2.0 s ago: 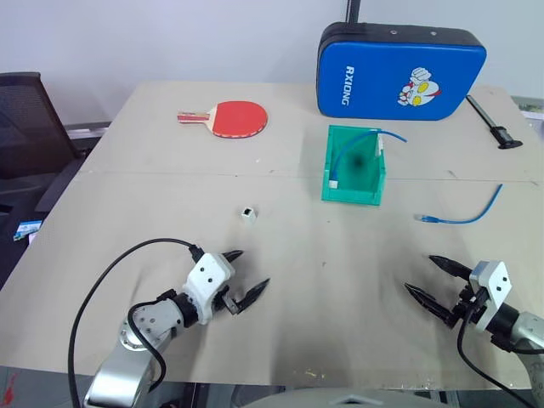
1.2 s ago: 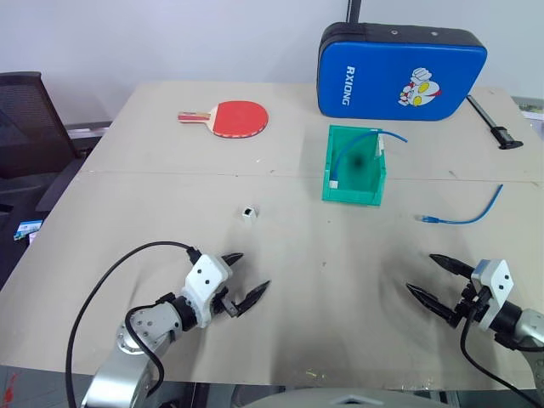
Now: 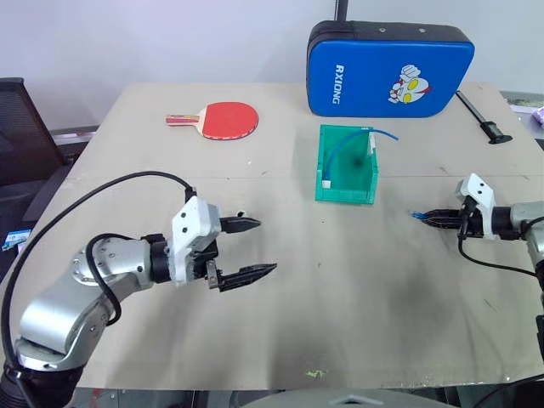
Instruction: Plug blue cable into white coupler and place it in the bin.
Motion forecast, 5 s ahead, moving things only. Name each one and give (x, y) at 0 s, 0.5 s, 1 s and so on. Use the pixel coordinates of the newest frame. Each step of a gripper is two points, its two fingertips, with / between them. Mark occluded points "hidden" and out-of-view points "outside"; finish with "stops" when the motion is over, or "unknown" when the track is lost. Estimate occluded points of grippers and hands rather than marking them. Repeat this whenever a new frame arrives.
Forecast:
blue network cable: (456, 213) (390, 241) (384, 241) (383, 241) (383, 241) (383, 241) (383, 241) (383, 241) (390, 229) (401, 219) (415, 212)
left gripper: (261, 223)/(277, 265) (262, 228)/(274, 273) (289, 231)/(297, 274) (319, 231)/(329, 268) (329, 238)/(336, 261) (330, 251)/(332, 255) (337, 232)/(341, 263) (339, 241)/(341, 247) (350, 239)/(351, 245) (364, 235)/(363, 241) (372, 233)/(373, 241)
right gripper: (424, 213)/(421, 220) (354, 245)/(352, 252) (373, 233)/(367, 265) (393, 255)/(379, 288) (394, 256)/(376, 286) (386, 258)/(367, 285) (388, 259)/(369, 286) (391, 260)/(371, 286) (383, 247)/(368, 269) (374, 230)/(365, 247) (375, 224)/(371, 231)

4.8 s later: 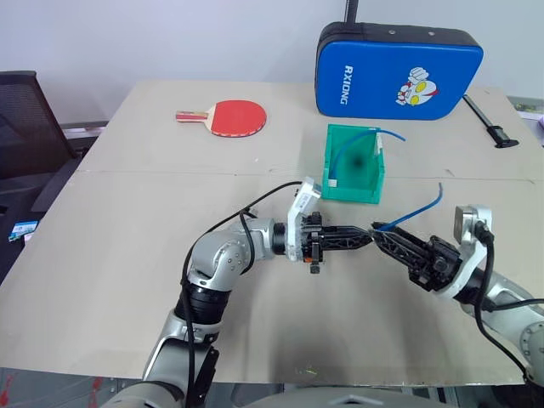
blue network cable: (411, 212) (421, 212) (423, 193) (419, 174) (408, 172) (397, 170) (378, 144) (367, 139) (357, 147) (345, 156) (333, 165)
white coupler: (249, 215) (249, 215) (249, 215) (249, 215) (257, 212) (265, 208) (291, 193) (301, 195) (298, 203) (296, 209) (294, 214)
left gripper: (372, 235)/(371, 241) (371, 231)/(377, 242) (294, 220)/(315, 232) (227, 212)/(261, 224) (243, 209)/(266, 217) (259, 206)/(272, 210) (287, 190)/(299, 195) (296, 192)/(308, 197) (293, 199)/(305, 205) (291, 204)/(303, 211) (289, 209)/(300, 216)
right gripper: (373, 224)/(369, 231) (377, 224)/(373, 229) (372, 207)/(368, 213) (362, 194)/(359, 201) (349, 194)/(345, 201) (337, 195)/(332, 202) (315, 175)/(310, 184) (304, 176)/(300, 184) (301, 185)/(297, 193) (298, 191)/(294, 199) (296, 198)/(291, 205)

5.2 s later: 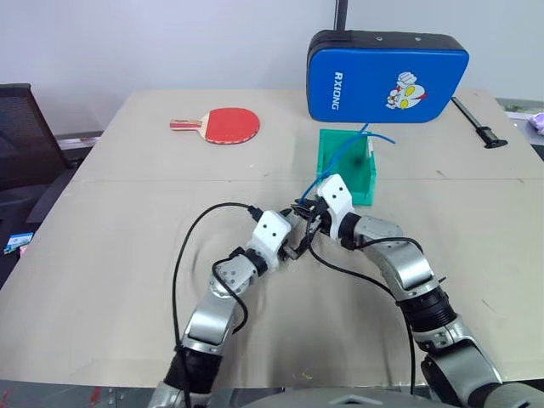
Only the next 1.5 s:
blue network cable: (332, 166) (371, 105) (371, 123) (368, 132)
white coupler: (292, 218) (312, 161) (342, 165) (343, 167)
left gripper: (288, 209)/(315, 228) (264, 191)/(291, 214) (272, 166)/(299, 190) (253, 195)/(280, 215)
right gripper: (296, 200)/(292, 207) (322, 136)/(318, 142) (348, 136)/(343, 140) (398, 183)/(382, 202)

